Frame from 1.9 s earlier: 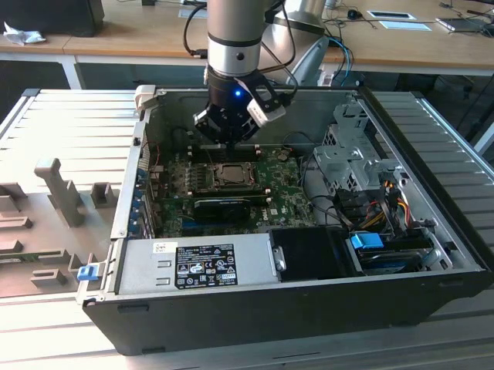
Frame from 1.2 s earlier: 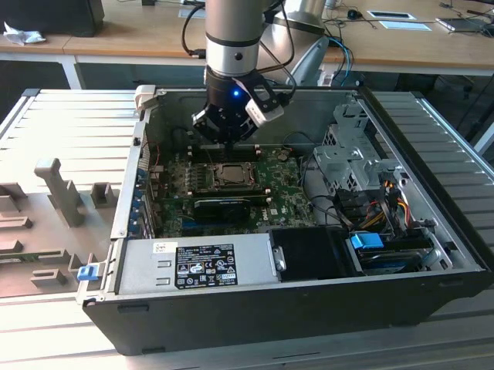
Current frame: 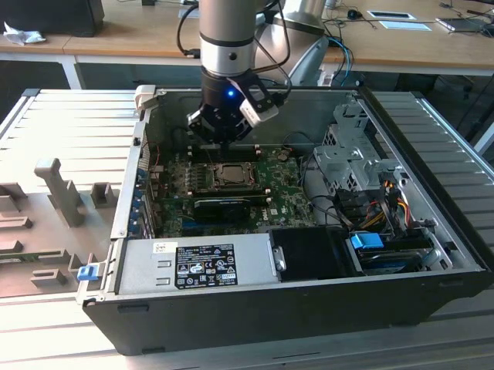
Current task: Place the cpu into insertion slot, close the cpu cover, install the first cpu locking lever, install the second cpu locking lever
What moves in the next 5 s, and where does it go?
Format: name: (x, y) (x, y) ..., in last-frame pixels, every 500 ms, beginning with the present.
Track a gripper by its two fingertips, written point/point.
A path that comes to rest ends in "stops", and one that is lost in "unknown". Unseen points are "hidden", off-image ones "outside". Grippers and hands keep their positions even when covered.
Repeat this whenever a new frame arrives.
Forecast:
metal CPU locking lever: (209, 156) (209, 156) (209, 156) (209, 156) (209, 156) (209, 156) (209, 156) (209, 156) (211, 155) (215, 154) (221, 154)
gripper: (224, 158)/(224, 158) (223, 158)/(222, 158) (221, 158)/(221, 158) (219, 158)/(219, 158) (210, 158)/(209, 158) (198, 157)/(198, 157) (197, 151)/(197, 151) (197, 146)/(197, 146) (202, 145)/(202, 145) (210, 148)/(209, 148) (218, 150)/(218, 150)

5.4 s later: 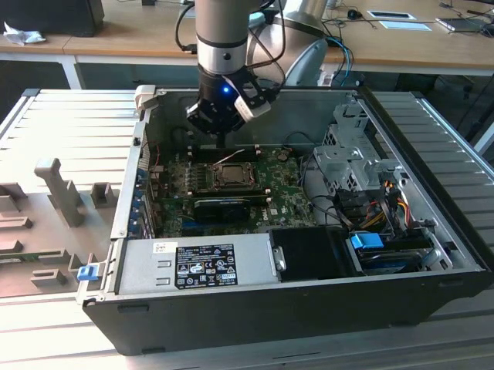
gripper: (221, 147)/(221, 147) (226, 151)/(226, 151) (230, 151)/(230, 151) (233, 151)/(233, 151) (234, 153)/(234, 153) (238, 156)/(238, 156) (239, 158)/(239, 158) stops

